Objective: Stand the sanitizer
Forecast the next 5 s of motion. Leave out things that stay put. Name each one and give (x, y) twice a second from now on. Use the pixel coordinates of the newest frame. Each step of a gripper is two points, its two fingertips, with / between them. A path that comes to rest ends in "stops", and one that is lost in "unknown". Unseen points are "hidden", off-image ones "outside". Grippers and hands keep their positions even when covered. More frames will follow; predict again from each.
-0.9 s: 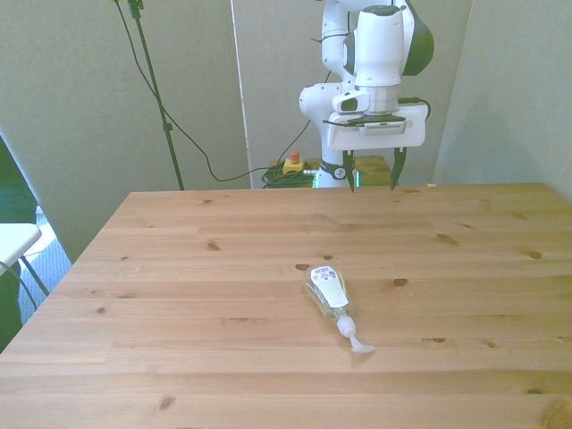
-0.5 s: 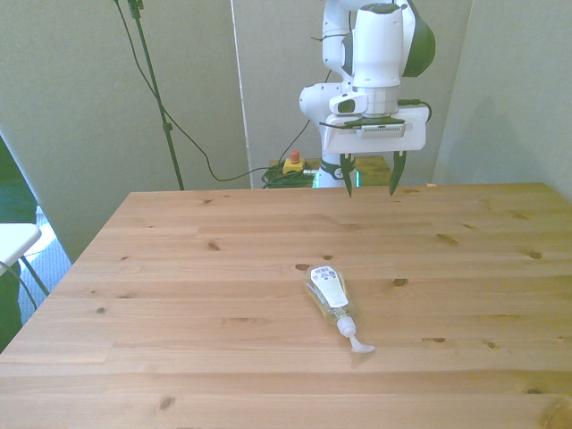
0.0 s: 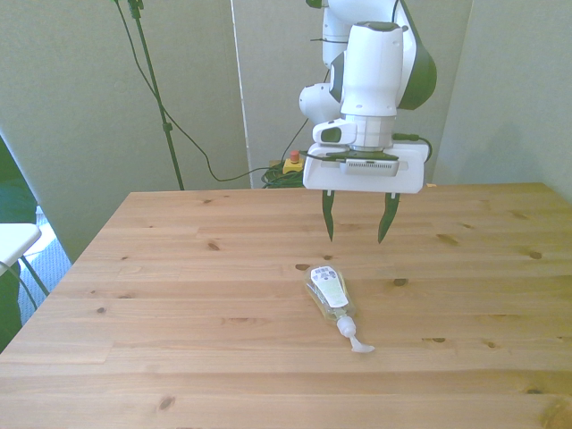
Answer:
clear sanitizer pump bottle: (334, 303) (334, 303) (334, 303) (334, 303) (335, 304) (336, 304) (340, 302) (345, 297) (345, 297) (342, 304) (343, 304)
robot gripper: (332, 241)/(379, 243) (328, 291)/(382, 295) (332, 329)/(389, 333) (322, 341)/(377, 348) (323, 343)/(365, 346) (325, 343)/(352, 345) (329, 337)/(349, 339) (331, 318)/(352, 320) (329, 302)/(351, 307) (330, 291)/(351, 299) (332, 283)/(352, 290)

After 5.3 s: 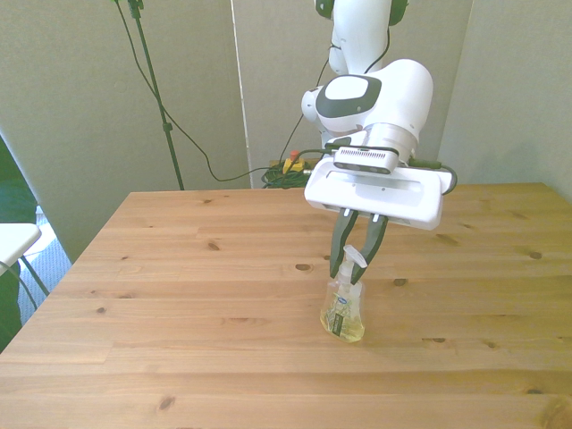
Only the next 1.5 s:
robot gripper: (333, 278)/(352, 284) (329, 272)/(358, 281) (332, 263)/(378, 274) (346, 240)/(398, 247)

